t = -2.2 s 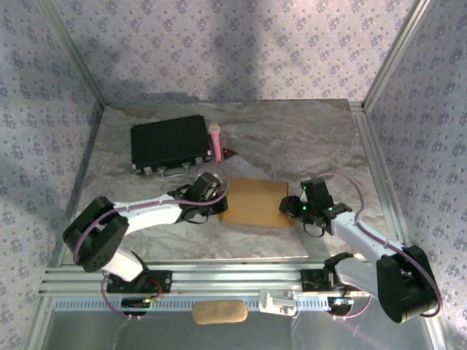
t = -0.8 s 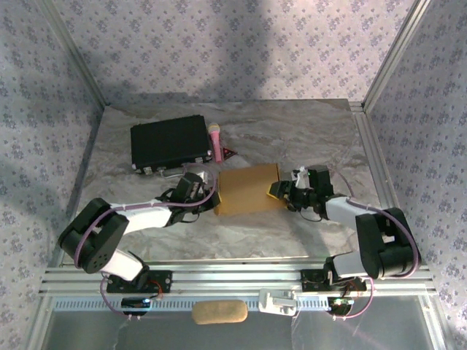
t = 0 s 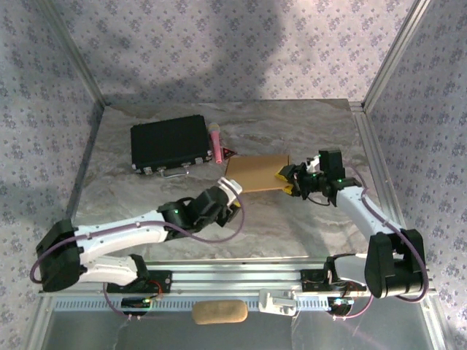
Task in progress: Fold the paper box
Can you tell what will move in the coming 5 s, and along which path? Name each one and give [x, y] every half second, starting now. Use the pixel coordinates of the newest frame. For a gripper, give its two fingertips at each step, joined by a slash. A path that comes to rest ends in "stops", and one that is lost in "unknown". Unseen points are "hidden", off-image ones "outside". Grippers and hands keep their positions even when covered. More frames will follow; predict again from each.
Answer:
brown cardboard box: [257, 174] [261, 185] [262, 186] [262, 186] [263, 194] [256, 199] [244, 204] [238, 204] [240, 200] stops
robot's left gripper: [224, 193]/[236, 203] [231, 188]/[237, 202] [235, 191]/[239, 206] [237, 193]/[240, 201] [237, 199]/[239, 208] [225, 204]/[227, 213] [212, 209]/[215, 217] [214, 205]/[217, 213] [216, 200]/[219, 208] [218, 197]/[221, 207] [215, 193]/[220, 203]
robot's right gripper: [276, 176]/[279, 184] [280, 185]/[283, 193] [281, 185]/[284, 193] [282, 184]/[285, 194] [279, 181]/[285, 199] [284, 176]/[292, 194] [278, 190]/[289, 192] [270, 189]/[284, 185] [270, 182]/[281, 179] [272, 182]/[278, 180] [274, 183]/[278, 181]

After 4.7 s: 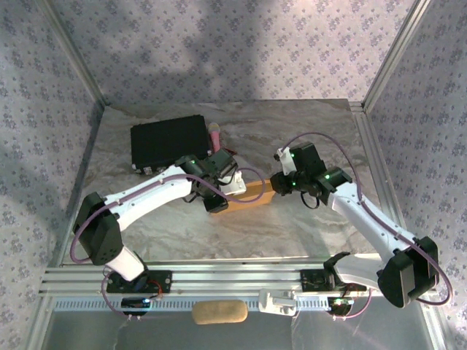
brown cardboard box: [242, 197] [241, 196] [240, 195] [240, 195] [240, 196] [240, 198] [236, 197] [232, 196] stops
robot's left gripper: [217, 196]/[221, 206] [214, 192]/[219, 202] [215, 193]/[219, 202] [215, 198]/[219, 206] [216, 198]/[219, 206] [215, 197]/[219, 207] [216, 193]/[222, 207] [216, 193]/[223, 206] [216, 194]/[223, 207] [216, 193]/[223, 207] [215, 185]/[226, 203]
robot's right gripper: [273, 182]/[277, 181] [274, 182]/[277, 181] [271, 171]/[281, 167] [269, 174]/[278, 169] [270, 179]/[276, 176] [272, 178]/[272, 178] [269, 180]/[269, 180] stops

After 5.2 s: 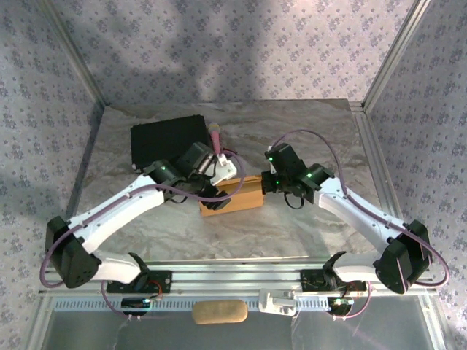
robot's left gripper: [213, 179]/[226, 198] [182, 182]/[196, 190] [184, 194]/[195, 198] [192, 194]/[196, 195] [197, 194]/[197, 194] [200, 193]/[200, 193] stops

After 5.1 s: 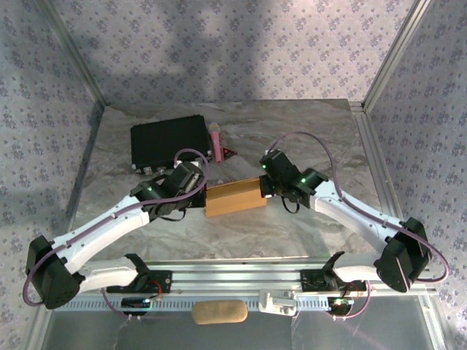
robot's left gripper: [202, 195]/[202, 195] [202, 196]/[202, 196] [203, 197]/[203, 197] [206, 196]/[206, 196] [206, 196]/[206, 196] [201, 199]/[209, 199] [191, 193]/[203, 189] [205, 196]/[212, 193] [207, 196]/[211, 194] [206, 197]/[210, 194] [206, 198]/[208, 197]
robot's right gripper: [267, 182]/[267, 182] [267, 183]/[267, 183] [261, 189]/[272, 187] [268, 184]/[282, 191] [258, 180]/[266, 197] [259, 180]/[264, 194] stops

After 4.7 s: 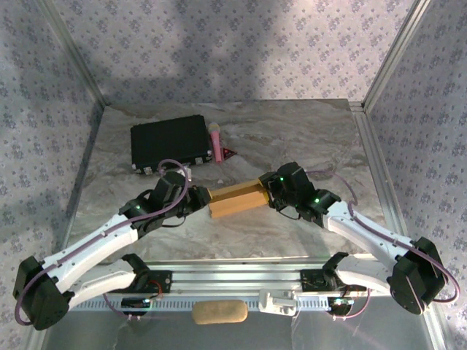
brown cardboard box: [239, 199] [239, 199] [239, 199] [239, 198] [239, 198] [239, 198] [238, 198] [238, 198] [245, 196] [252, 195] [253, 195]
robot's left gripper: [206, 197]/[209, 195] [206, 199]/[209, 198] [201, 202]/[207, 199] [203, 201]/[207, 199] [203, 201]/[207, 199] [203, 201]/[207, 199] [203, 201]/[207, 199] [205, 200]/[206, 200] [215, 201]/[216, 200] [220, 218]/[230, 218] [189, 205]/[213, 200]
robot's right gripper: [261, 181]/[265, 193] [261, 182]/[264, 193] [261, 182]/[265, 192] [266, 176]/[276, 196] [270, 174]/[276, 191] [270, 181]/[273, 190] [271, 184]/[271, 186] [271, 185]/[271, 185] [281, 186]/[282, 189] [288, 209]/[293, 217] [300, 185]/[323, 200]

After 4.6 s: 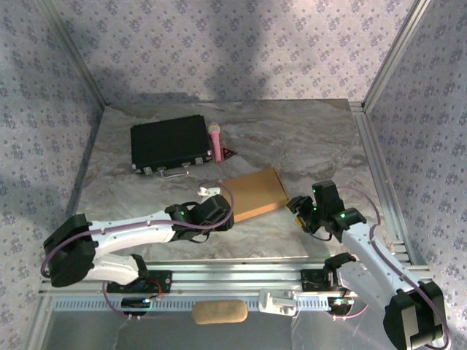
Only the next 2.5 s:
robot's left gripper: [218, 218]/[230, 217] [178, 206]/[202, 200] [123, 201]/[151, 192] [122, 190]/[148, 184] [127, 172]/[153, 167] [129, 173]/[154, 169]
robot's right gripper: [288, 208]/[295, 219] [308, 186]/[332, 200] [322, 191]/[349, 198] [321, 178]/[347, 185] [320, 169]/[346, 174] [318, 163]/[344, 166]

